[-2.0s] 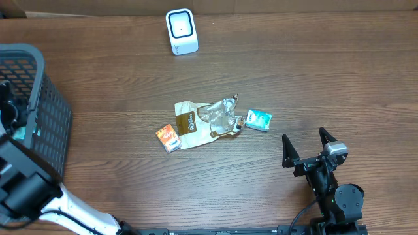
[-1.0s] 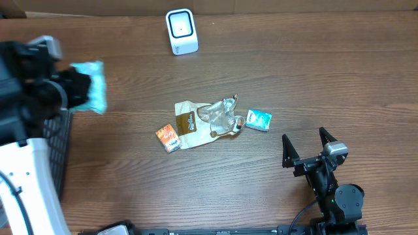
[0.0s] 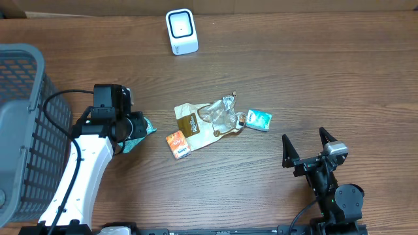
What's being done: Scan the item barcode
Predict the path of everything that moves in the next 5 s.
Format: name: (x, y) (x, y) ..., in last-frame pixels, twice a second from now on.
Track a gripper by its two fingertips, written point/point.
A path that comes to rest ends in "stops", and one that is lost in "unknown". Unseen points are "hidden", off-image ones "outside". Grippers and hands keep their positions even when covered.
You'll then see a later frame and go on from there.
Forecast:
teal wipes packet: (135, 134) (143, 133) (153, 133) (158, 133) stops
robot's left gripper: (132, 127)/(142, 125) (130, 121)/(130, 121) (150, 127)/(150, 127) (168, 127)/(168, 127) (168, 119)/(169, 118) (91, 76)/(130, 63) outside/(21, 85) outside outside outside outside

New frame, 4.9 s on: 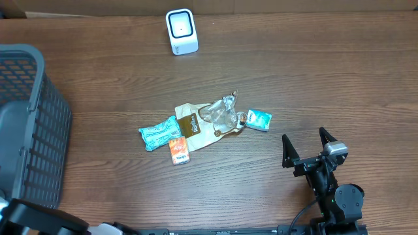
white jar with green lid: (1, 197) hidden hidden hidden hidden hidden hidden (2, 179) stops
robot's left gripper: outside outside outside outside/(4, 171) (1, 180)/(21, 154) (1, 180)/(22, 153) outside/(15, 153) outside outside outside outside

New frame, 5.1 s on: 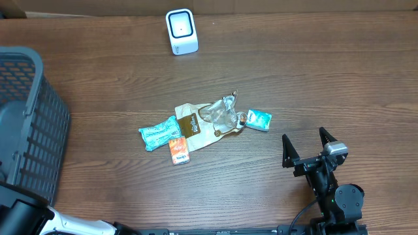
teal wipes packet: (160, 133) (160, 133) (160, 133) (160, 133) (160, 133) (172, 135) (197, 138) stops
white jar with green lid: (1, 178) (1, 178) hidden hidden hidden (103, 104) (129, 104) (128, 109) stops
orange tissue pack: (179, 151) (179, 151) (179, 151) (179, 151) (179, 151) (188, 157) (208, 171) stops
beige pouch with clear window: (208, 121) (208, 121) (208, 121) (208, 121) (208, 121) (213, 119) (223, 115) stops
robot's left gripper: outside outside outside outside outside (44, 82)/(65, 72) (68, 86)/(93, 78) (113, 89)/(144, 87) (119, 92)/(148, 90) (119, 88)/(150, 87) (118, 86)/(151, 87)

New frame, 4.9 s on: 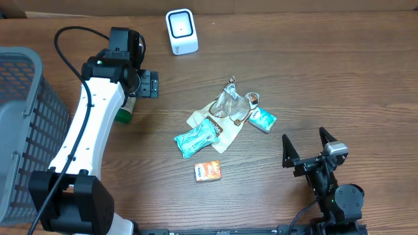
white jar with green lid: (125, 108) (126, 109) (125, 109) (123, 108) (126, 109) (130, 108) (139, 106) (146, 103) (142, 100) (144, 103) (145, 105)
robot's left gripper: (119, 86)/(151, 87) (114, 86)/(147, 87) (98, 89)/(131, 86) (93, 91)/(125, 90) (110, 97)/(139, 99) (120, 111)/(146, 109) (158, 111)/(178, 108) (161, 97)/(182, 96) (113, 76)/(143, 71) (124, 71)/(125, 70) (142, 86)/(142, 86)

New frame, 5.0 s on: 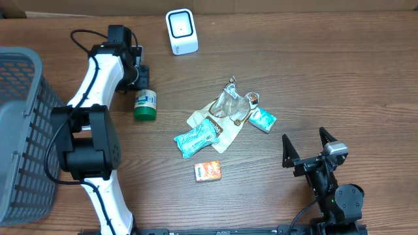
white jar with green lid: (145, 105) (146, 112) (146, 115) stops
robot's left gripper: (142, 86)/(142, 86) (146, 95)/(146, 95) (145, 93)/(145, 93) (111, 69)/(111, 68) (73, 83)/(73, 83) (54, 91)/(92, 76) stops
robot's right gripper: (286, 136)/(319, 129) (286, 136)/(319, 129) (286, 136)/(319, 129) (286, 136)/(319, 129) (286, 136)/(319, 129) (286, 136)/(319, 129) (286, 136)/(319, 129) (282, 138)/(315, 129) (272, 137)/(301, 121) (264, 107)/(291, 102) (244, 102)/(265, 103)

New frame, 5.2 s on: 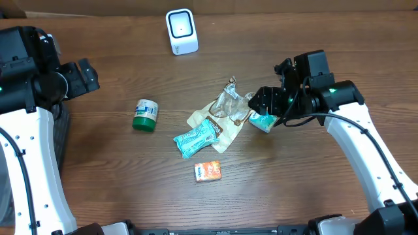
beige pouch with clear window: (223, 115) (223, 115) (223, 115) (223, 115) (223, 115) (223, 115) (222, 115) (222, 115) (225, 115) (235, 116) (235, 116)
small teal tissue pack: (263, 119) (263, 119) (263, 119) (263, 119) (265, 115) (266, 113) (266, 114) (270, 117) (274, 120) stops
robot's right gripper: (251, 105)/(272, 107) (264, 109)/(277, 109) (257, 119)/(259, 119) (256, 130)/(257, 131) (274, 124)/(275, 124) (274, 101)/(274, 101) (258, 99)/(258, 99) (260, 105)/(260, 105) (267, 122)/(267, 122) (275, 111)/(278, 112) (270, 91)/(275, 92)

